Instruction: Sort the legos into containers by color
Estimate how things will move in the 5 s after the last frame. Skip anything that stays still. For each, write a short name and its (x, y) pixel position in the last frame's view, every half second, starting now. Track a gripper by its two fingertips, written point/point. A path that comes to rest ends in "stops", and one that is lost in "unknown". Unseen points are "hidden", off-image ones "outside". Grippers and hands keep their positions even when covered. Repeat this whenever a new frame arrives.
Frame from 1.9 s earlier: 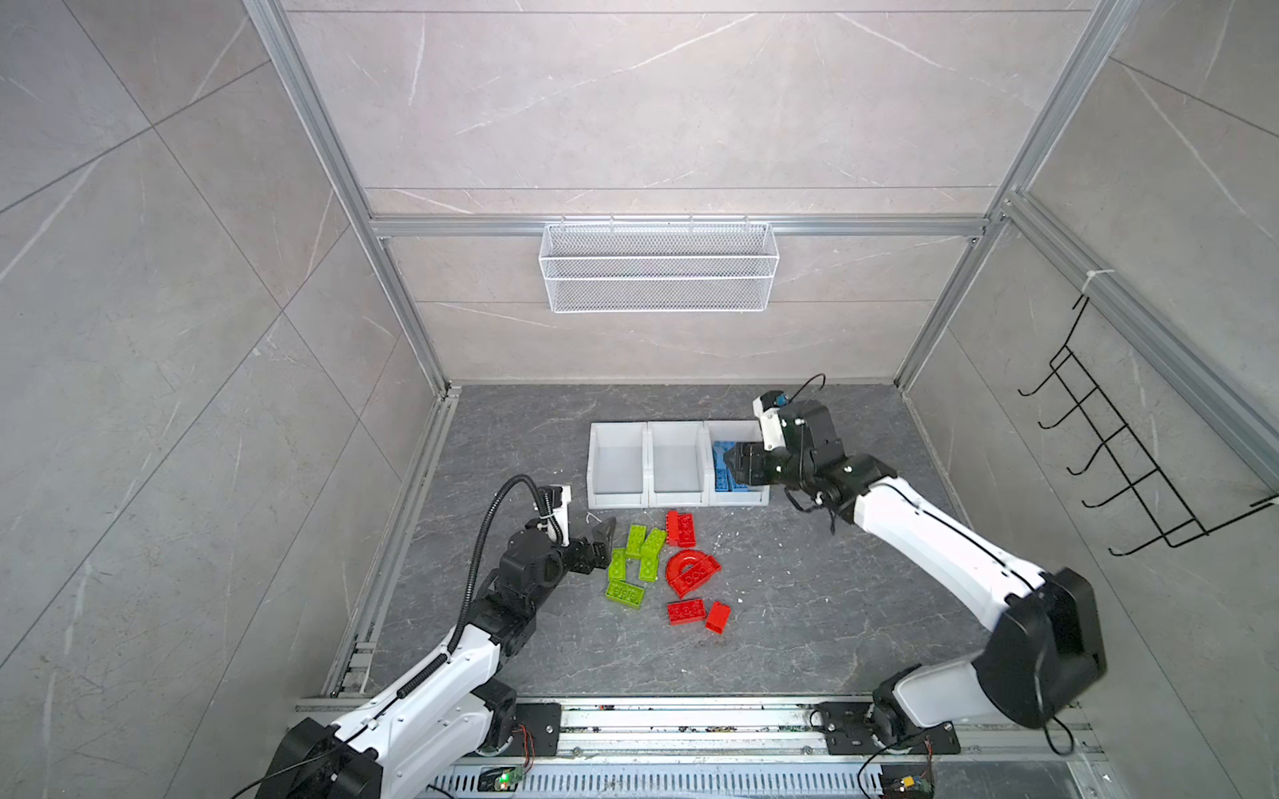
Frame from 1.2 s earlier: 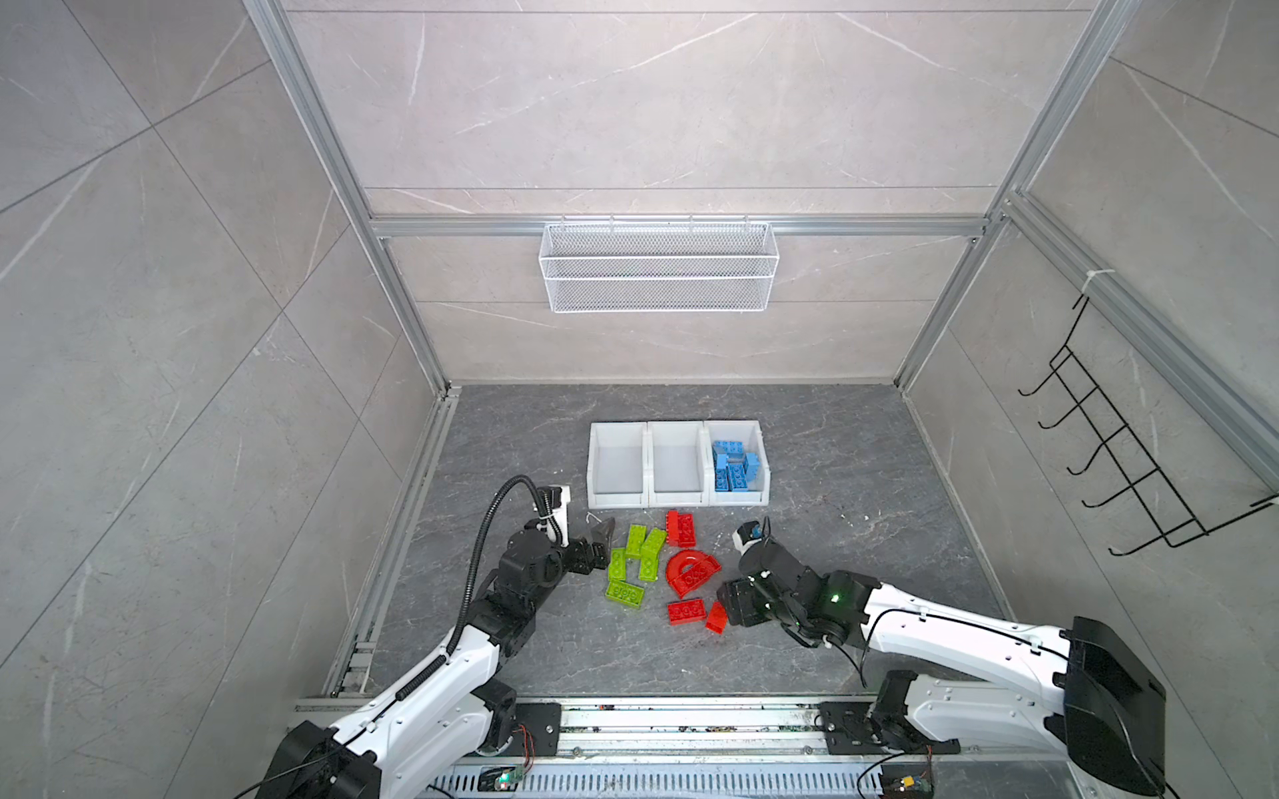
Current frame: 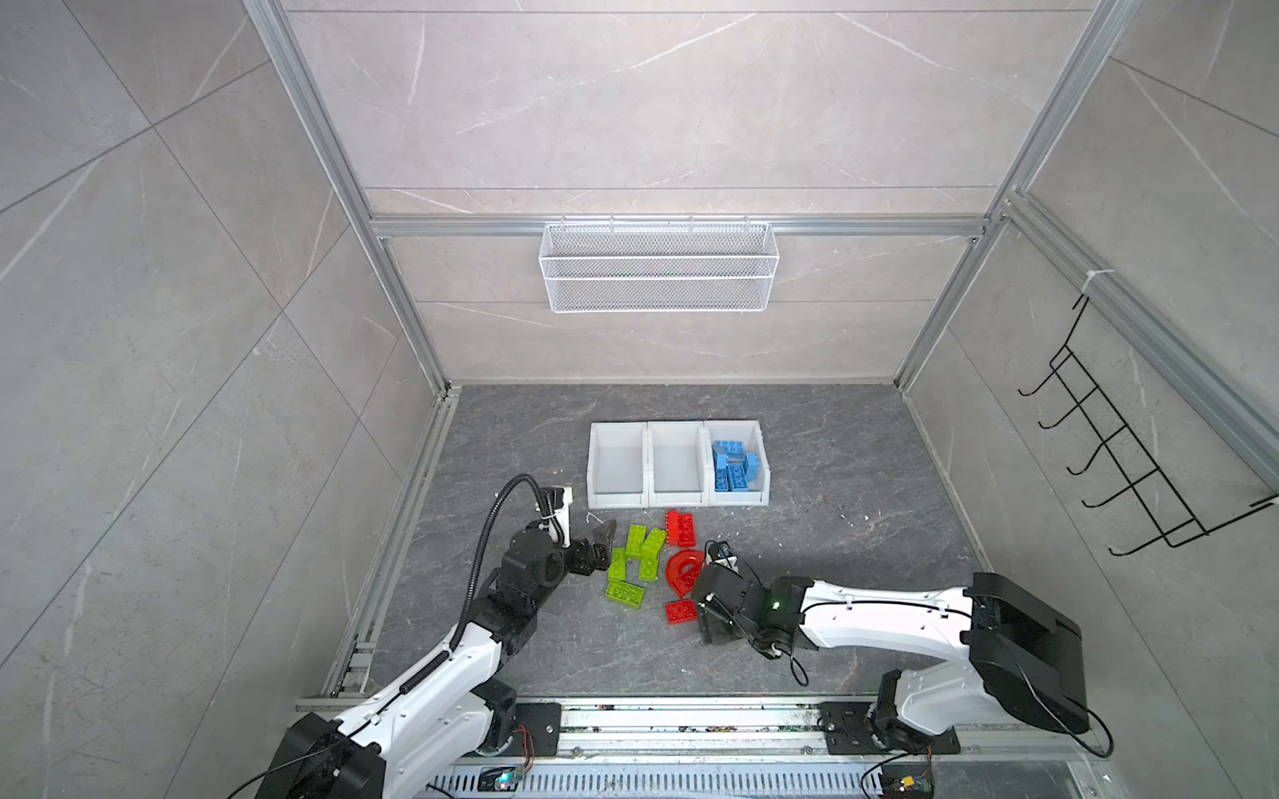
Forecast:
right gripper: (701, 615)/(707, 639) (719, 623)/(725, 645) (723, 627)/(729, 649) (706, 597)/(710, 617) (683, 511)/(687, 532) (674, 464)/(677, 487) (665, 465)/(668, 487) (658, 466)/(660, 488) (664, 470)/(666, 495) (685, 501)/(687, 527) (687, 521)/(691, 547)

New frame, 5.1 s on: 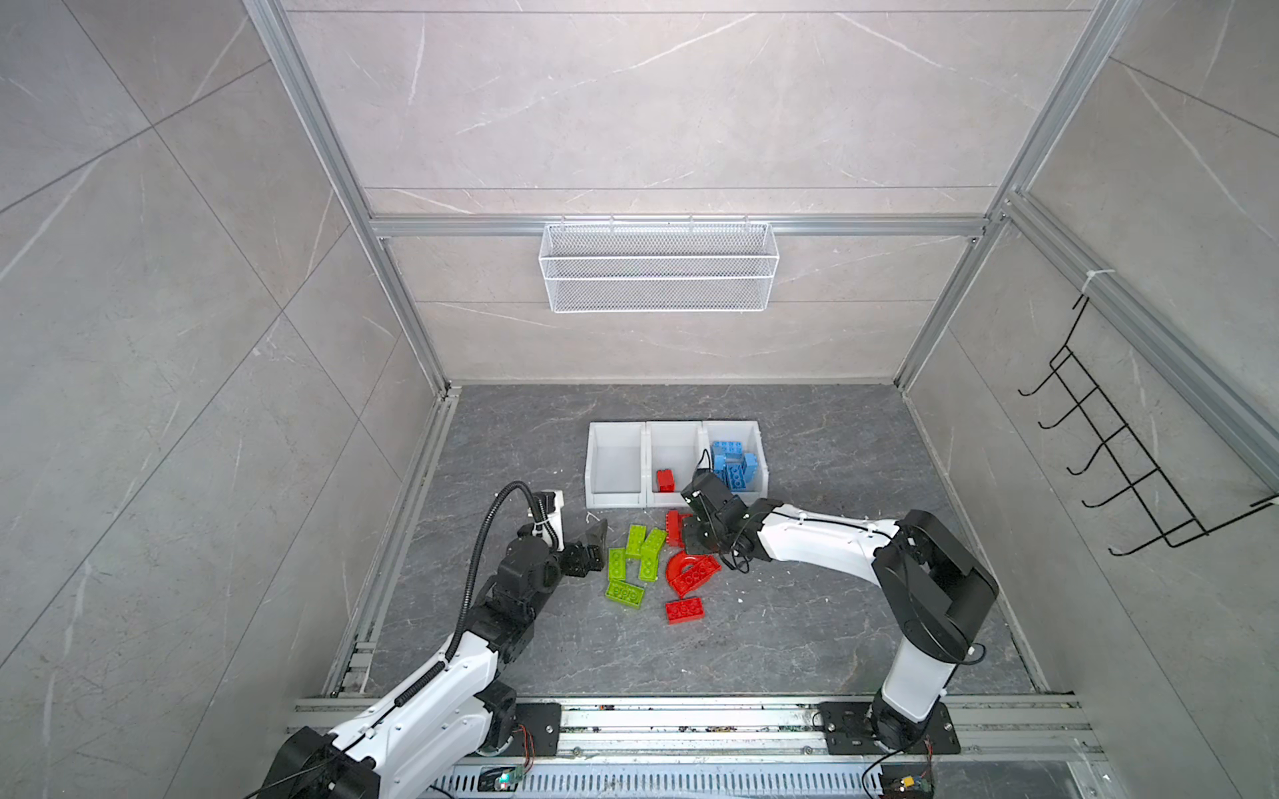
right gripper: (685, 523)/(690, 549) (706, 525)/(710, 551) (705, 524)/(710, 550) (693, 523)/(699, 548) (691, 524)/(698, 548) (694, 525)/(701, 549) (696, 512)/(702, 535) (681, 482)/(685, 503) (660, 458)/(664, 478) stops

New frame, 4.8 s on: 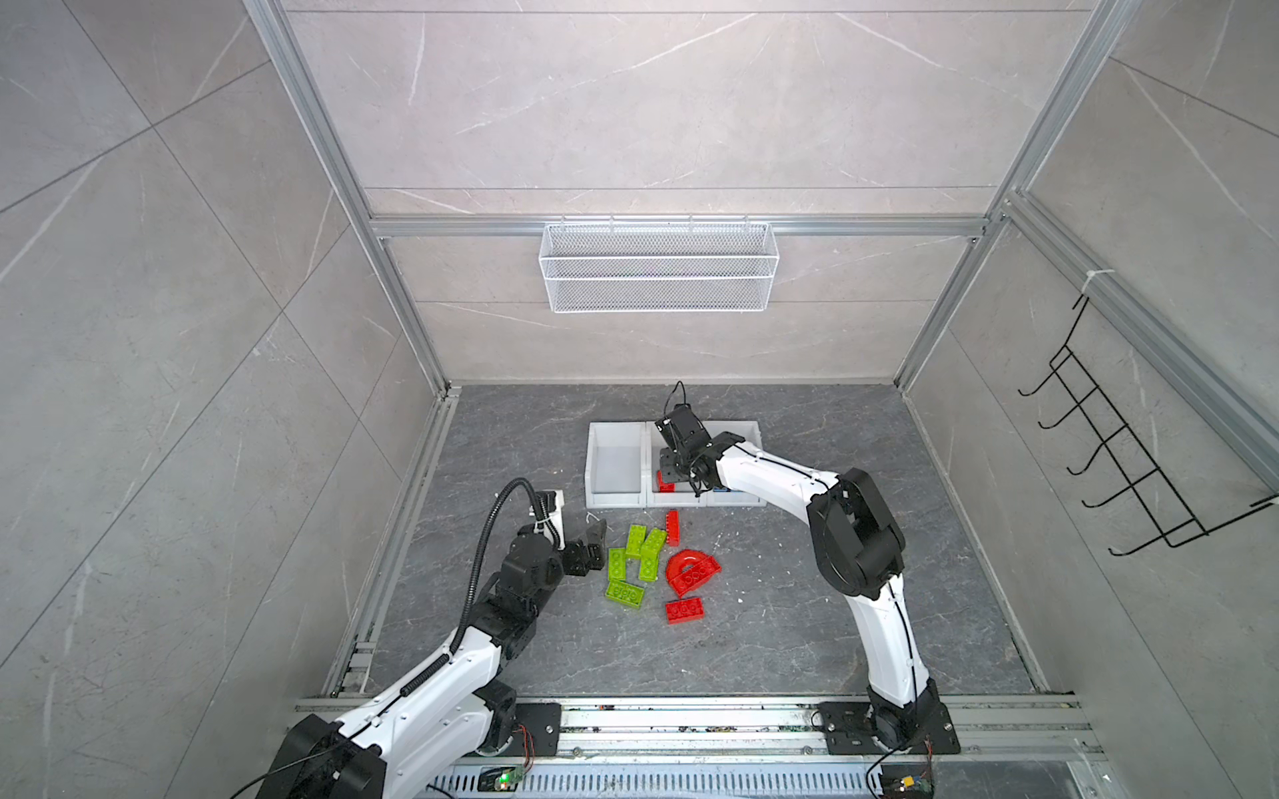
right gripper: (661, 459)/(665, 479) (673, 468)/(675, 492) (667, 513)/(670, 539) (660, 519)/(664, 543) (661, 519)/(665, 540) (663, 521)/(668, 541) (668, 521)/(673, 541) (671, 508)/(675, 530) (667, 472)/(671, 493) (664, 456)/(669, 478) (666, 468)/(673, 490)

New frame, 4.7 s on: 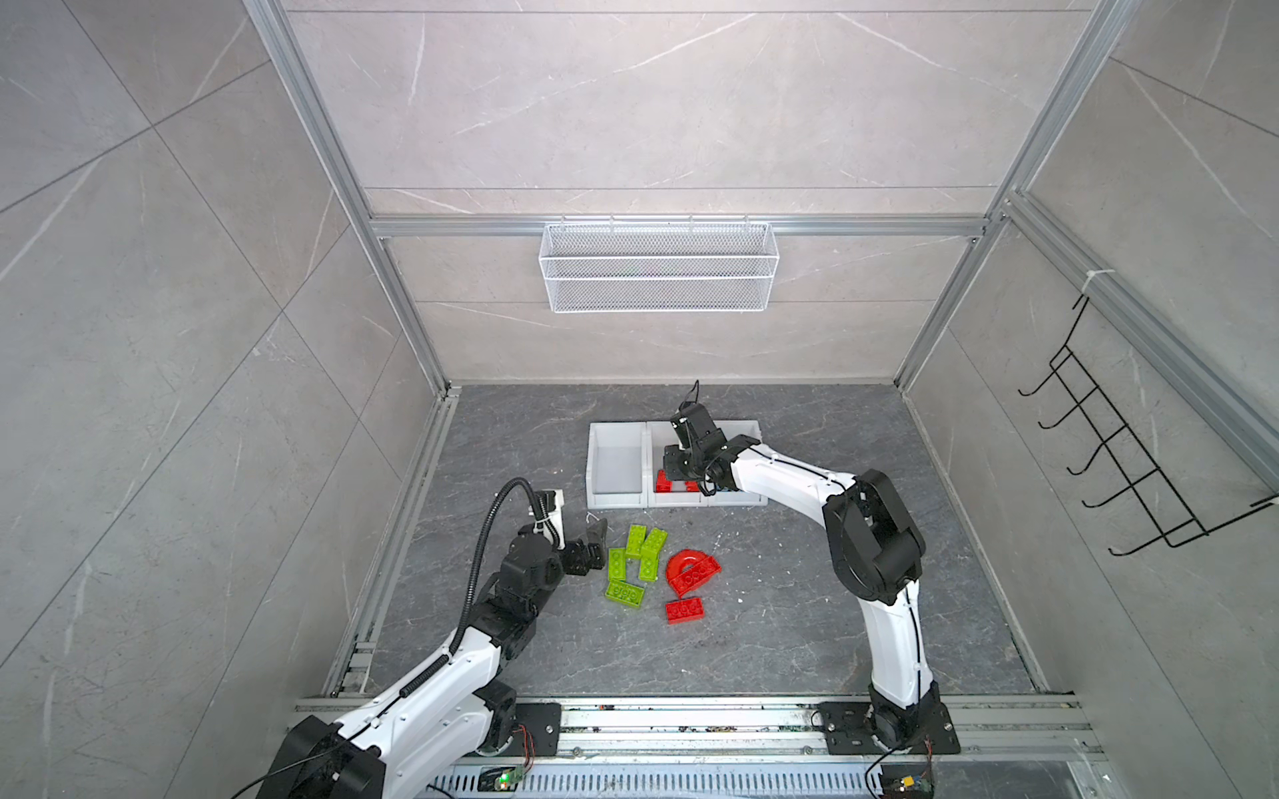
right gripper: (664, 457)/(669, 479) (668, 476)/(676, 500) (673, 495)/(682, 520) (687, 536)/(697, 562) (685, 552)/(694, 578) (684, 568)/(692, 594) (682, 567)/(690, 591) (681, 561)/(689, 584) (681, 557)/(688, 579) (686, 559)/(692, 579) (694, 564)/(700, 584)

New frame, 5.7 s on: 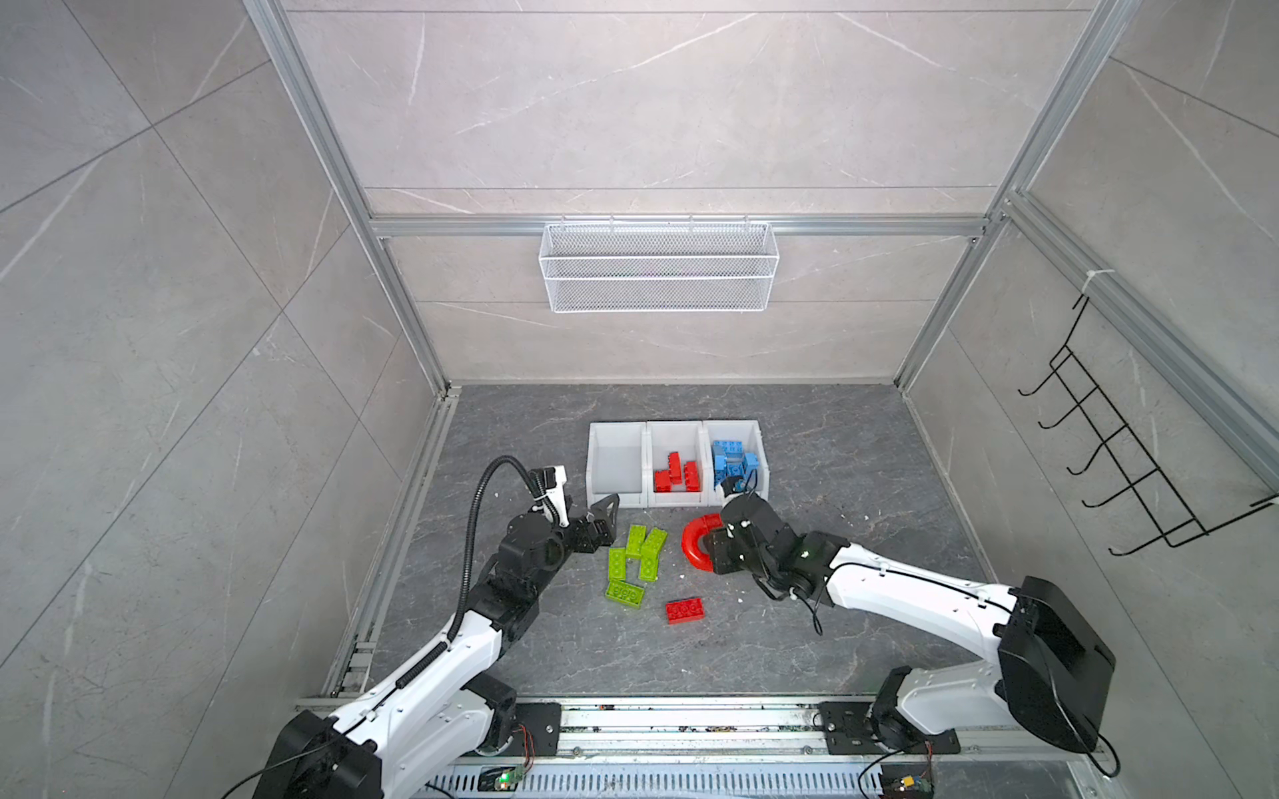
red arch piece: (705, 541) (689, 473) (679, 445) (677, 468) stops
left gripper: (618, 495)/(611, 535) (600, 498)/(599, 538) stops
right gripper: (707, 545)/(715, 569) (690, 475)/(695, 498) (677, 445)/(681, 467) (672, 460)/(676, 483) (670, 455)/(674, 482) (666, 449)/(671, 480) (673, 486)/(677, 510) (668, 507)/(672, 529) (668, 503)/(671, 525) (664, 481)/(667, 503) (666, 478)/(671, 502)

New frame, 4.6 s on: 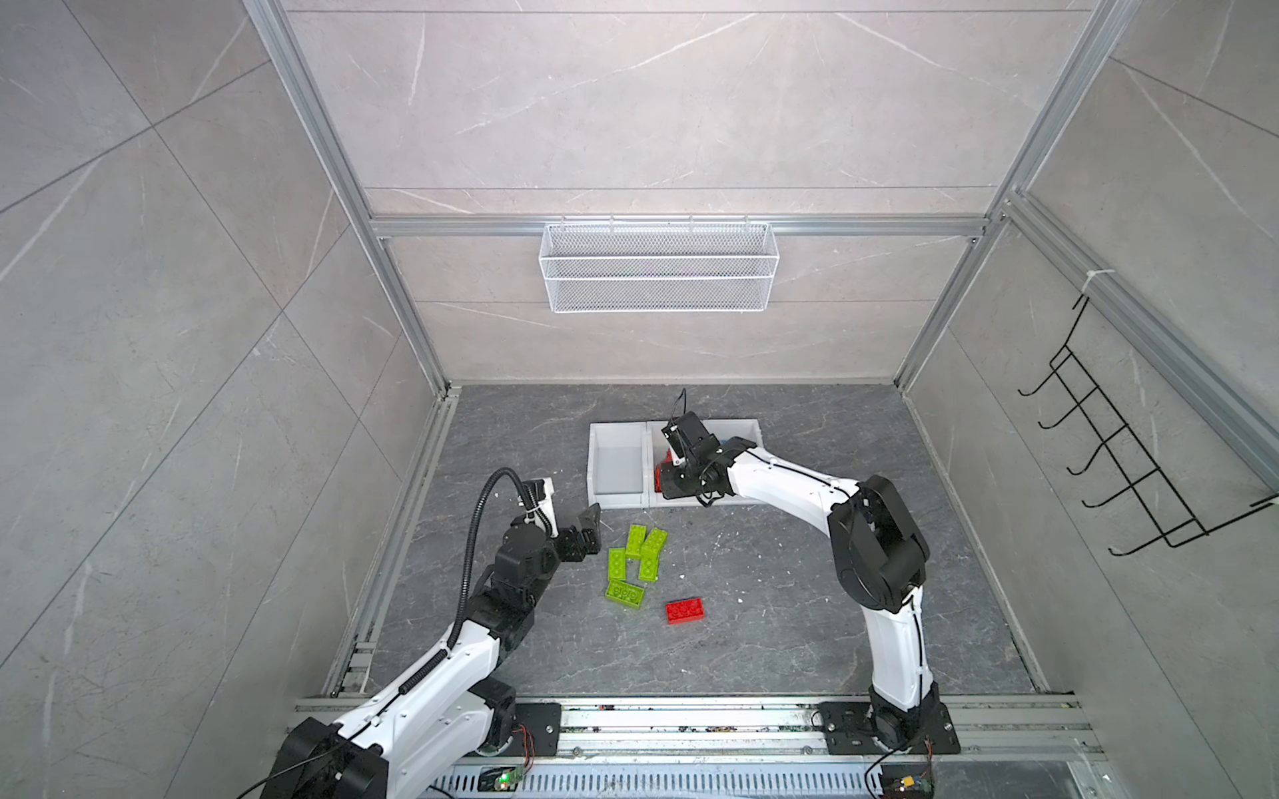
right gripper: (664, 475)/(665, 497) (667, 479)/(673, 503) (674, 578)/(684, 607) (659, 599)/(670, 626) (655, 604)/(667, 631) (662, 607)/(672, 632) (669, 601)/(677, 621) (674, 595)/(679, 615) (675, 567)/(681, 587) (664, 475)/(667, 495) (657, 442)/(659, 463)

